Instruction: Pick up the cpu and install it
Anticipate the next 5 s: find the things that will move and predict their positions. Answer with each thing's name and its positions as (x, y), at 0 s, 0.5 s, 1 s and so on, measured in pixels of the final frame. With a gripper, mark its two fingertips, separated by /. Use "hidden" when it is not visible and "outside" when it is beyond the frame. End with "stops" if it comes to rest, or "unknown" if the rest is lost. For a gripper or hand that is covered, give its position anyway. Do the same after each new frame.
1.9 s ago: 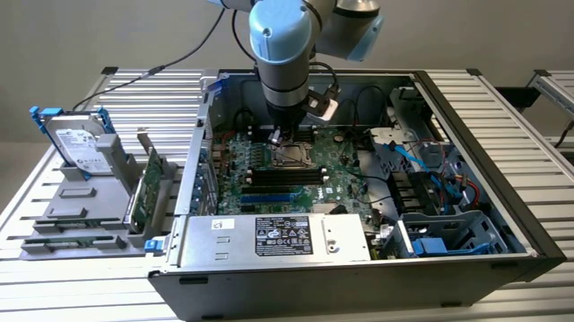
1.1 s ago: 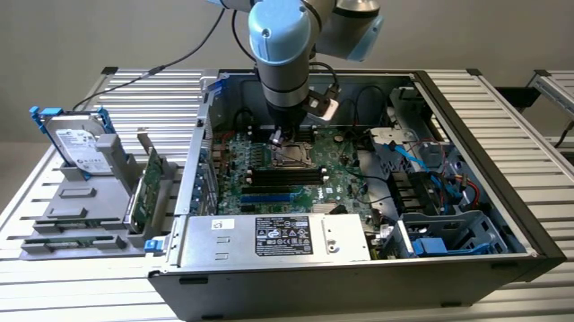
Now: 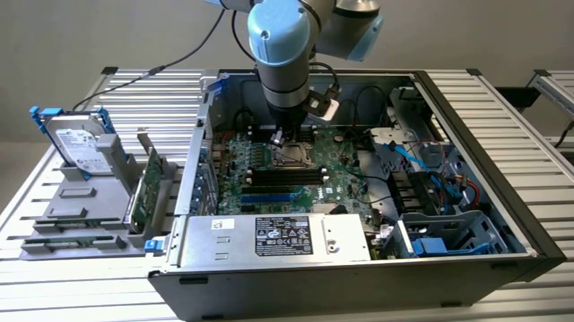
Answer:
thin metal CPU socket lever: (288, 145) (288, 145) (288, 145) (288, 146) (288, 146) (288, 144) (287, 142) (287, 140) (286, 137) stops
gripper: (294, 140)/(294, 140) (294, 140)/(294, 140) (294, 140)/(294, 140) (295, 140)/(295, 140) (296, 140)/(296, 140) (296, 140)/(296, 140) (296, 138)/(296, 138) (297, 131)/(297, 131) (298, 127)/(298, 127) (298, 121)/(298, 121) (298, 117)/(298, 116)

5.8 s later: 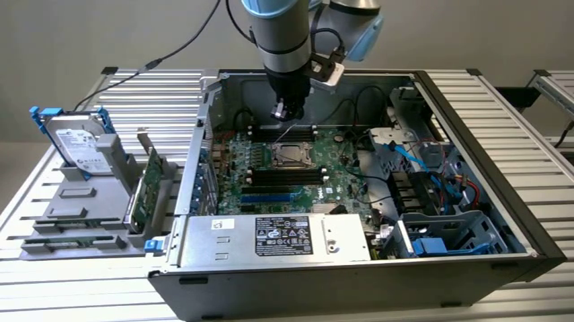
gripper: (298, 116)/(298, 116) (298, 118)/(298, 118) (294, 121)/(294, 121) (285, 122)/(285, 122) (284, 123)/(284, 123) (285, 126)/(285, 126) (285, 128)/(286, 128) (277, 128)/(277, 128) (274, 130)/(275, 130) (271, 134)/(272, 134) (270, 136)/(270, 136)

